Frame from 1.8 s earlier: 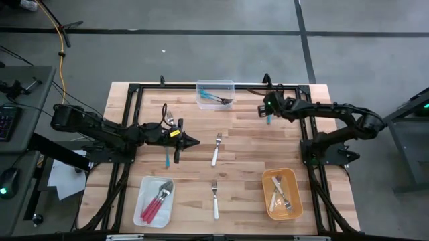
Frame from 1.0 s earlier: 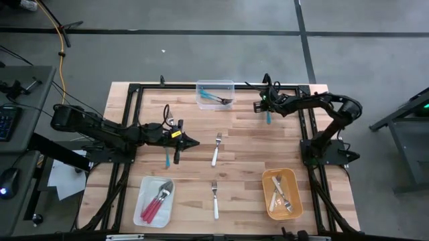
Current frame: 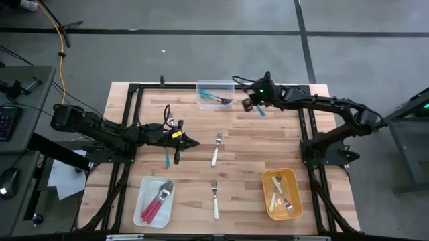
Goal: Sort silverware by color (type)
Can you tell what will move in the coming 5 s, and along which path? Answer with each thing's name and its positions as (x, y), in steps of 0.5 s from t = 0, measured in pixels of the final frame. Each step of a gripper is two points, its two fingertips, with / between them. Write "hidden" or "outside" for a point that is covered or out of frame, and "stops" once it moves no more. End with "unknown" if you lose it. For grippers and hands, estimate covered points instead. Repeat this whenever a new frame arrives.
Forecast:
blue-handled fork: (255, 103) (230, 96) (216, 92) (218, 95) stops
white-handled fork: (217, 149) (217, 149) (217, 149) (217, 149) (217, 149) (217, 149) (217, 149) (219, 147) (223, 144) (226, 141) hidden
robot's right gripper: (249, 97)/(250, 96) (214, 90)/(215, 89) (212, 92)/(212, 91) (213, 94)/(213, 93) (211, 96)/(211, 95) (222, 123)/(222, 123) (219, 146)/(220, 145) (215, 150)/(220, 145) (221, 148)/(224, 144) (225, 146)/(227, 140) (223, 150)/(222, 145)

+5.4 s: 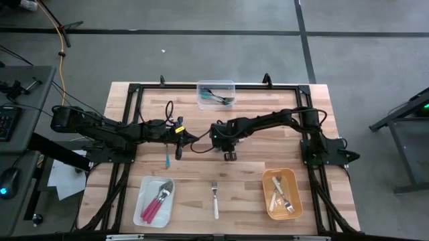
white-handled fork: (229, 144) (229, 147) (243, 157) (244, 165) (229, 162) (225, 161) (225, 161) (224, 161) (224, 160) (228, 159) (233, 161)
robot's right gripper: (225, 150)/(225, 147) (224, 148)/(224, 148) (233, 158)/(233, 158) (265, 176)/(265, 176) (265, 177)/(265, 176) (229, 166)/(232, 160) (228, 163)/(230, 160) (226, 164)/(227, 160) (228, 163)/(229, 160) (232, 161)/(232, 161) (235, 161)/(235, 161)

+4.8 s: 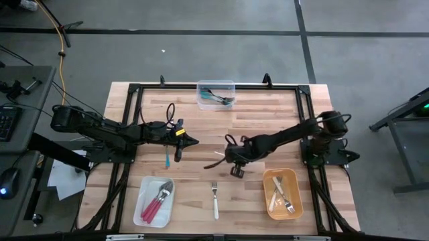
white-handled fork: (230, 159) (239, 164) hidden hidden hidden (278, 195) stops
robot's left gripper: (199, 142)/(199, 142) (199, 142)/(199, 142) (199, 142)/(199, 142) (199, 142)/(199, 142) (199, 142)/(199, 142) (197, 144)/(197, 145) (182, 140)/(183, 140) (161, 136)/(161, 136) (161, 129)/(161, 131) (164, 127)/(165, 132) (165, 132)/(166, 136)
robot's right gripper: (235, 160)/(235, 159) (243, 166)/(243, 166) (274, 190)/(275, 190) (284, 190)/(284, 190) (282, 191)/(283, 190) (269, 183)/(270, 179) (233, 170)/(233, 170) (230, 163)/(230, 163) (229, 167)/(229, 167) stops

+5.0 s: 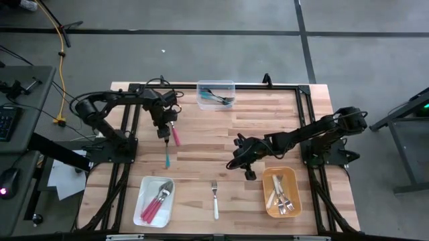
blue-handled fork: (167, 151) (168, 155) (179, 149) (195, 143) (208, 144) (217, 143) (219, 141) hidden (216, 98) (215, 100) (214, 101)
robot's left gripper: (165, 132)/(166, 136) (168, 137)/(168, 138) (167, 136)/(167, 136) (187, 127)/(187, 127) (203, 129)/(204, 129) (205, 128)/(205, 129) (205, 125)/(206, 127) (193, 123)/(193, 128) stops
robot's right gripper: (229, 167)/(229, 167) (229, 167)/(229, 167) (229, 167)/(229, 167) (226, 155)/(226, 154) (216, 143)/(217, 137) (209, 142)/(209, 140) (214, 138)/(214, 138) (217, 98)/(217, 98) (214, 91)/(214, 91) (213, 93)/(214, 92) (217, 85)/(217, 84)

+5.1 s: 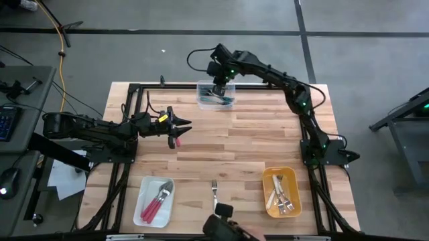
white-handled fork: (215, 200) (215, 200) (215, 200) (215, 200) (215, 200) (215, 200) (215, 202) (215, 204) (217, 198) (221, 178) (225, 160)
robot's left gripper: (192, 123)/(192, 127) (192, 124)/(192, 129) (204, 145)/(204, 150) (210, 168)/(209, 174) (213, 178)/(212, 185) (214, 180)/(213, 185) (213, 183)/(213, 189) (217, 185)/(216, 189) (213, 186)/(213, 186) (212, 166)/(212, 166) (218, 149)/(218, 149)
robot's right gripper: (215, 84)/(215, 84) (210, 101)/(210, 101) (229, 131)/(229, 131) (236, 142)/(236, 142) (236, 142)/(236, 142) (236, 142)/(236, 142) (236, 142)/(236, 142) (236, 142)/(236, 142) (236, 143)/(236, 143) (238, 148)/(238, 148) (230, 153)/(231, 148)

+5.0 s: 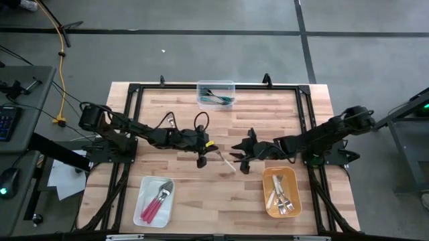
white-handled fork: (225, 160) (225, 160) (224, 161) (223, 161) (223, 161) (224, 160) (227, 157) (243, 160) (266, 178) (277, 190) (279, 195)
robot's left gripper: (218, 149)/(218, 149) (219, 148)/(219, 148) (219, 148)/(219, 148) (220, 148)/(220, 148) (221, 147)/(221, 147) (221, 147)/(221, 147) (221, 145)/(221, 147) (213, 146)/(213, 151) (210, 148)/(211, 153) stops
robot's right gripper: (230, 153)/(231, 148) (225, 157)/(227, 151) (220, 160)/(222, 155) (219, 160)/(220, 156) (219, 160)/(220, 154) (219, 158)/(220, 156) (222, 156)/(222, 155) (236, 154)/(236, 154) (261, 171)/(261, 171) (276, 185)/(276, 185) (275, 186)/(277, 184)

